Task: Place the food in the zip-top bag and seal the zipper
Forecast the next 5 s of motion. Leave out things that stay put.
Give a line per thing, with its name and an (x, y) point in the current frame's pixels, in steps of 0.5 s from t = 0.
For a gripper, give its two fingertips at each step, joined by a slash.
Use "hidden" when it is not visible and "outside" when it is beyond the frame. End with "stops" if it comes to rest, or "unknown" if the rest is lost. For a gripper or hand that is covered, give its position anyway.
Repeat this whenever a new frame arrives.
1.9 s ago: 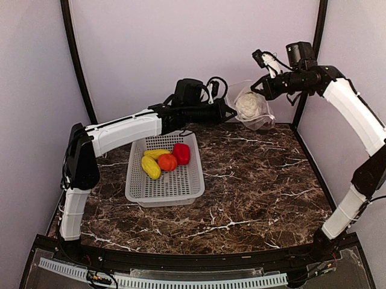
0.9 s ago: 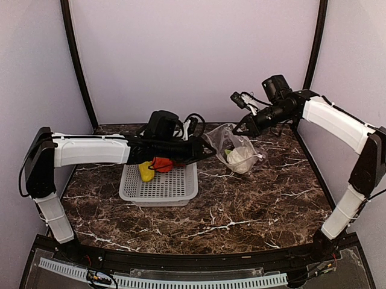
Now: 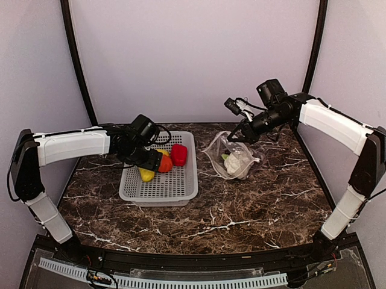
orange pumpkin: (163, 164) (163, 164) (163, 164) (163, 164) (179, 162) (201, 159) (224, 158) (227, 162) (229, 165) stops
robot's left gripper: (141, 160)/(160, 165) (149, 159)/(170, 161) (152, 159)/(174, 162) (154, 163)/(172, 166) (157, 157)/(175, 162) (170, 137)/(191, 143) (214, 157)/(232, 165) (219, 159)/(237, 166) (211, 153)/(233, 157) (214, 151)/(237, 155) (169, 143)/(193, 149)

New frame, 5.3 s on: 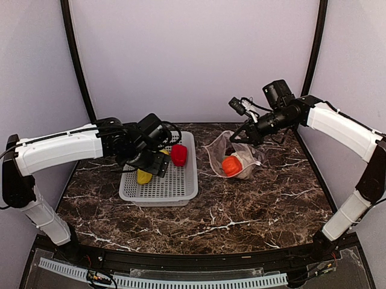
clear zip-top bag: (235, 156) (235, 156) (235, 156) (234, 157) (234, 157) (233, 158) (233, 158) (233, 159) (232, 157) (232, 153) (231, 149)
white cauliflower: (242, 165) (242, 165) (242, 165) (241, 165) (241, 166) (241, 166) (241, 166) (241, 167) (239, 166) (235, 165) (233, 165)
orange pumpkin: (232, 166) (231, 166) (231, 167) (231, 168) (230, 169) (230, 169) (230, 169) (229, 170) (227, 168) (223, 164) (219, 161)
yellow squash: (145, 172) (145, 172) (145, 172) (146, 170) (147, 169) (149, 169) (153, 170) (154, 167) (170, 155) (198, 142) (220, 132)
robot's left gripper: (143, 160)/(165, 167) (136, 166)/(155, 174) (141, 166)/(156, 173) (140, 166)/(153, 172) (143, 165)/(154, 170) (142, 164)/(160, 171) (147, 166)/(164, 172) (150, 166)/(163, 171) (171, 142)/(187, 147) (195, 133)/(208, 138) (218, 125)/(230, 135)
robot's right gripper: (231, 140)/(231, 140) (231, 141)/(231, 141) (230, 141)/(230, 141) (229, 143)/(229, 143) (229, 144)/(229, 143) (229, 144)/(229, 144) (229, 144)/(229, 144) (228, 144)/(228, 144) (227, 139)/(227, 139) (226, 119)/(226, 119) (227, 119)/(227, 119)

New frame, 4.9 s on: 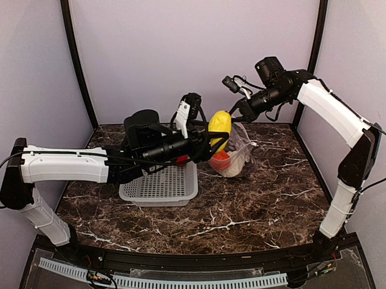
clear zip-top bag: (231, 149) (230, 149) (229, 148) (228, 148) (227, 148) (233, 128) (241, 127) (249, 125) (259, 120) (263, 129) (253, 150)
white cauliflower: (233, 164) (232, 165) (231, 166) (230, 167) (230, 167) (230, 152) (234, 146) (239, 140) (252, 138) (257, 143) (256, 151)
orange pumpkin: (220, 161) (219, 161) (218, 162) (218, 162) (217, 164) (235, 137) (244, 131) (252, 126) (257, 123) (257, 132) (245, 152)
yellow squash: (220, 131) (221, 139) (222, 148) (222, 153) (222, 154) (245, 130) (249, 137) (254, 143) (268, 135) (269, 143) (260, 161)
robot's left gripper: (215, 126)/(227, 135) (227, 126)/(240, 137) (220, 122)/(242, 138) (198, 115)/(217, 113) (202, 143)/(209, 140) (224, 108)/(224, 108) (224, 122)/(224, 122) (231, 111)/(232, 111) (204, 132)/(220, 132) (171, 150)/(190, 152) (162, 155)/(180, 155)
robot's right gripper: (226, 120)/(226, 119) (227, 117)/(227, 117) (227, 118)/(227, 117) (226, 117)/(227, 117) (224, 119)/(225, 119) (244, 93)/(244, 93) (248, 109)/(248, 109) (257, 97)/(257, 97) (268, 90)/(268, 90) (261, 104)/(261, 104) (250, 132)/(250, 132)

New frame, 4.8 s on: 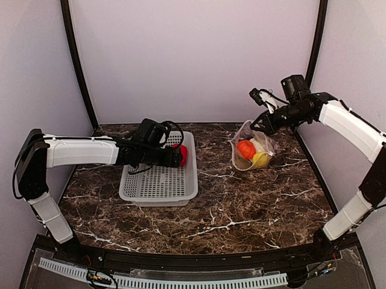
clear zip-top bag: (253, 147) (251, 157) stops
orange pumpkin: (246, 149) (244, 158) (242, 160) (242, 160) (242, 160) (242, 160) (242, 161) hidden hidden hidden hidden
yellow squash: (261, 159) (259, 167) (258, 167) (258, 167) (258, 167) (258, 167) (258, 167) (258, 168) (256, 170) stops
red bell pepper: (179, 155) (179, 155) (179, 155) (181, 155) (180, 152) (180, 142) (224, 150) (240, 156) (242, 158) (243, 157) (243, 162)
robot's left gripper: (163, 156)/(182, 158) (166, 152)/(183, 151) (170, 154)/(186, 152) (174, 155)/(188, 153) (170, 158)/(183, 155) (169, 143)/(182, 141) (220, 146)/(230, 153) (234, 157)/(248, 159) (233, 157)/(248, 157) (234, 154)/(249, 150) (231, 159)/(249, 152)
robot's right gripper: (251, 127)/(251, 127) (247, 141)/(247, 141) stops

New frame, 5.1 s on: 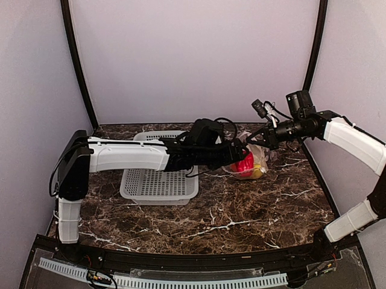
clear zip-top bag: (249, 156) (248, 157) (249, 155) (252, 138) (250, 135) (251, 136) (257, 133) (258, 139) (253, 152) stops
white cauliflower: (255, 156) (253, 156) (253, 156) (247, 159) (240, 159) (239, 154) (252, 147) (259, 143) (255, 150) stops
orange pumpkin: hidden hidden hidden (239, 150) (234, 141) (231, 141) (239, 138) (242, 140) (237, 149) stops
yellow squash: (255, 171) (256, 171) (256, 170) (259, 156) (258, 151) (262, 151) (269, 147) (270, 150) (266, 162) (265, 166) (265, 166)
red bell pepper: (242, 164) (242, 166) (242, 165) (250, 144) (249, 136) (246, 146) (254, 144) (255, 148) (249, 159) stops
robot's left gripper: (229, 160)/(248, 152) (219, 164)/(233, 161) (224, 170)/(229, 169) (239, 136)/(239, 136) (242, 114)/(242, 114) (250, 130)/(252, 129) (201, 148)/(213, 145) (158, 145)/(175, 147) (164, 141)/(174, 153) (159, 143)/(167, 154) (157, 151)/(164, 161)
robot's right gripper: (247, 140)/(247, 140) (248, 140)/(248, 140) (248, 140)/(248, 139) (262, 104)/(263, 104) (264, 98)/(264, 97) (264, 103)/(264, 103) (271, 92)/(271, 92) (255, 125)/(255, 125) (253, 132)/(253, 132) (252, 135)/(252, 135) (252, 135)/(252, 135)

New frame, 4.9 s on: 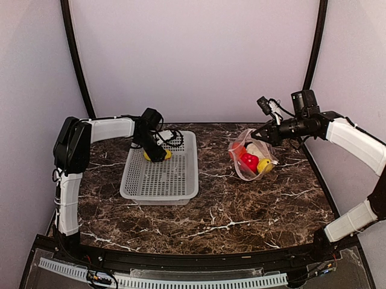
clear zip-top bag: (252, 155) (252, 155) (252, 155) (252, 151) (249, 147) (249, 147) (246, 152) (243, 156) (243, 156) (237, 156) (242, 158)
orange pumpkin: (237, 151) (237, 151) (237, 151) (237, 151) (234, 148) hidden hidden hidden hidden (223, 156) (223, 163)
yellow squash: (265, 166) (265, 166) (265, 166) (264, 163) (258, 161) (257, 163) (254, 168) (250, 172) (247, 173) (249, 172) (256, 173)
red bell pepper: (249, 162) (249, 162) (249, 162) (248, 160) hidden (239, 160) (237, 163) (235, 167) (233, 169) (233, 168) (239, 173)
yellow corn cob: (157, 155) (166, 165) (161, 177) (180, 137) (233, 155) (241, 152) (240, 152) (239, 150) (242, 157) stops
robot's left gripper: (156, 150)/(164, 160) (166, 162)/(172, 169) (159, 174)/(168, 180) (177, 134)/(186, 136) (235, 154)/(242, 155) (241, 153)/(247, 148) (239, 155)/(244, 147) (236, 151)/(240, 142) (232, 157)/(242, 138) (222, 137)/(240, 124) (194, 136)/(217, 150)
robot's right gripper: (252, 135)/(252, 135) (252, 136)/(252, 135) (252, 136)/(252, 136) (251, 132)/(251, 131) (243, 123)/(243, 123) (242, 125)/(242, 125) (238, 132)/(239, 132) (236, 135)/(236, 135) (236, 133)/(236, 133) (236, 129)/(236, 129) (246, 132)/(246, 131)

